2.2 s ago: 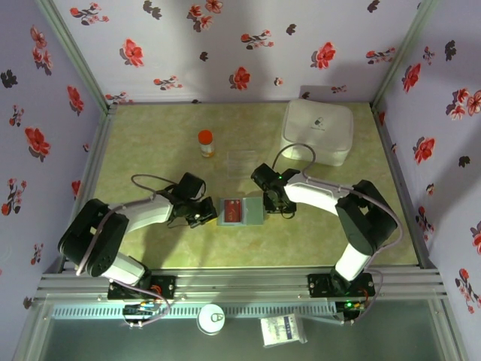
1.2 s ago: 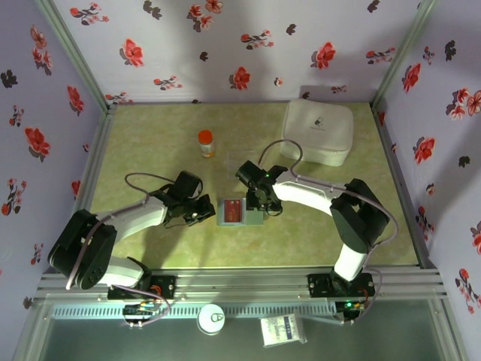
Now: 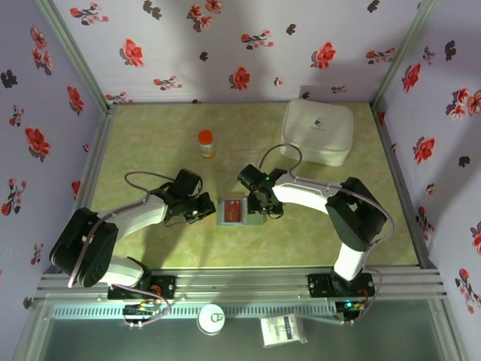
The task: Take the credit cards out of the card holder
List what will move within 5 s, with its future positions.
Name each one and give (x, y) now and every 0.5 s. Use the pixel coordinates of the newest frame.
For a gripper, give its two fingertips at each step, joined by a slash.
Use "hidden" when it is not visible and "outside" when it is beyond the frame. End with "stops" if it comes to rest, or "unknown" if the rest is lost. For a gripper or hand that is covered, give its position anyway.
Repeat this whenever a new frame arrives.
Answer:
robot's left gripper: (213, 207)/(213, 207) (221, 203)/(221, 203) (226, 206)/(226, 206) stops
robot's right gripper: (254, 207)/(270, 207) (242, 198)/(257, 199) (236, 202)/(246, 203) (232, 203)/(241, 204) (232, 205)/(238, 206) (235, 206)/(241, 207) (238, 201)/(245, 202) (244, 204)/(250, 205) (241, 204)/(247, 206) (239, 206)/(243, 208) (239, 205)/(241, 206)

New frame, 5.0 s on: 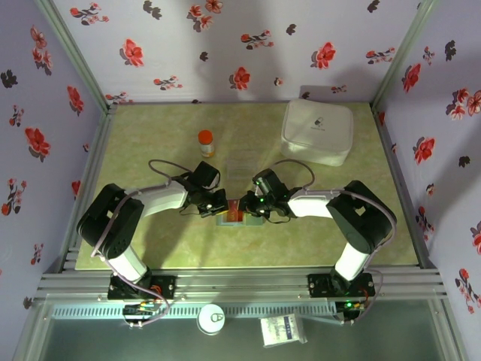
red credit card: (235, 211) (237, 210) (245, 210) (247, 210) (249, 210) (250, 210) (250, 210) (253, 208) (261, 201) (257, 184) (246, 165)
robot's left gripper: (227, 206)/(227, 206) (227, 206)/(227, 206) (226, 206)/(226, 206) (219, 204)/(223, 202) (223, 207)/(227, 206) (225, 208)/(228, 207) (225, 208)/(228, 207) (225, 208)/(228, 207) (222, 203)/(226, 202) (209, 205)/(212, 203) (200, 202)/(204, 200)
robot's right gripper: (239, 205)/(241, 206) (242, 204)/(243, 205) (250, 204)/(251, 204) (251, 203)/(251, 203) (253, 202)/(253, 202) (251, 204)/(254, 205) (252, 205)/(254, 205) (255, 203)/(255, 203) (263, 192)/(263, 192) (257, 176)/(257, 176) (245, 158)/(245, 158)

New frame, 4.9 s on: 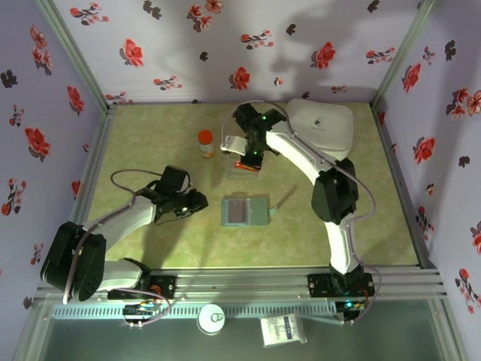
red credit card: (247, 166) (241, 162) (243, 170) stops
robot's right gripper: (247, 161)/(247, 161) (241, 158)/(241, 157) (243, 166)/(243, 166) (243, 173)/(243, 173) (243, 168)/(243, 164) (244, 165)/(244, 164) (247, 178)/(247, 178) (247, 175)/(247, 174) (243, 177)/(243, 176) (237, 181)/(238, 180) (234, 176)/(235, 176)

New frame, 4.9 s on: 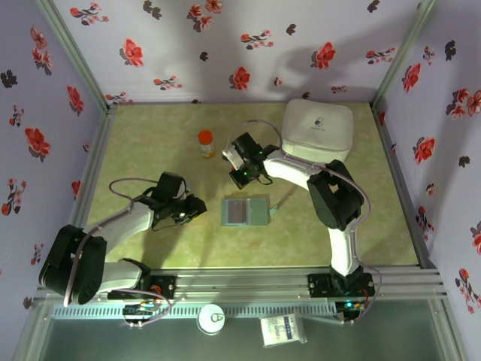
robot's left gripper: (201, 209)/(205, 207) (201, 209)/(204, 207) (201, 210)/(204, 208) (214, 210)/(217, 208) (224, 210)/(224, 209) (222, 211)/(223, 211) (222, 212)/(222, 212) (222, 212)/(222, 212) (220, 210)/(221, 210) (227, 204)/(232, 202) (231, 207)/(235, 205)
robot's right gripper: (235, 177)/(235, 176) (234, 175)/(234, 175) (233, 172)/(234, 172) (247, 181)/(248, 181) (248, 196)/(252, 197) (237, 199)/(243, 201) (233, 205)/(240, 207) (236, 207)/(242, 208) (238, 207)/(244, 208) stops

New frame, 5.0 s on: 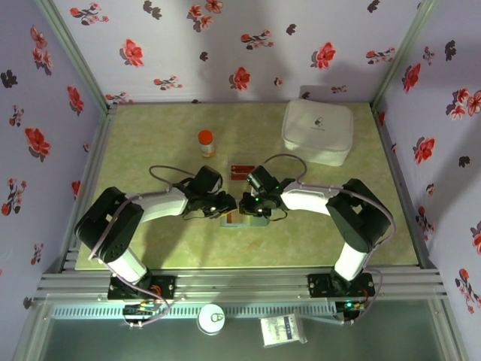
robot's left gripper: (231, 207)/(235, 205) (234, 206)/(237, 204) (251, 199)/(257, 197) (256, 202)/(263, 199) (231, 201)/(237, 198) (223, 204)/(227, 202) (224, 208)/(227, 207) (224, 209)/(226, 208) (224, 209)/(226, 208) (224, 209)/(226, 208) (228, 204)/(228, 204)
robot's right gripper: (240, 209)/(243, 209) (242, 204)/(246, 205) (263, 195)/(268, 196) (270, 198)/(277, 199) (257, 200)/(263, 201) (244, 201)/(249, 202) (238, 201)/(243, 202) (237, 206)/(242, 207) (237, 207)/(241, 208) (241, 207)/(246, 208) (243, 205)/(247, 206)

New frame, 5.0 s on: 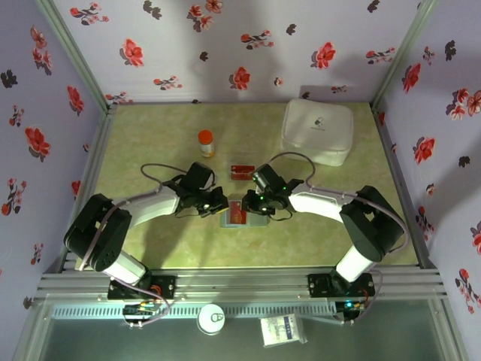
red credit card: (238, 213) (238, 213) (238, 213) (238, 212) (240, 212) (245, 211) (250, 205) (253, 190) (249, 175) (245, 167) (243, 169)
robot's left gripper: (228, 204)/(228, 204) (231, 208)/(231, 208) (231, 208)/(231, 208) (231, 208)/(231, 208) (231, 208)/(231, 208) (231, 208)/(231, 208) (230, 207)/(230, 207) (223, 201)/(223, 201) (208, 204)/(208, 204) (201, 206)/(202, 206) (200, 207)/(200, 207)
robot's right gripper: (243, 205)/(247, 206) (243, 207)/(248, 209) (240, 208)/(245, 210) (241, 208)/(244, 209) (242, 207)/(243, 207) (248, 205)/(249, 205) (254, 202)/(254, 202) (255, 183)/(255, 183) (247, 167)/(248, 166) (243, 159)/(243, 159) (242, 164)/(242, 164)

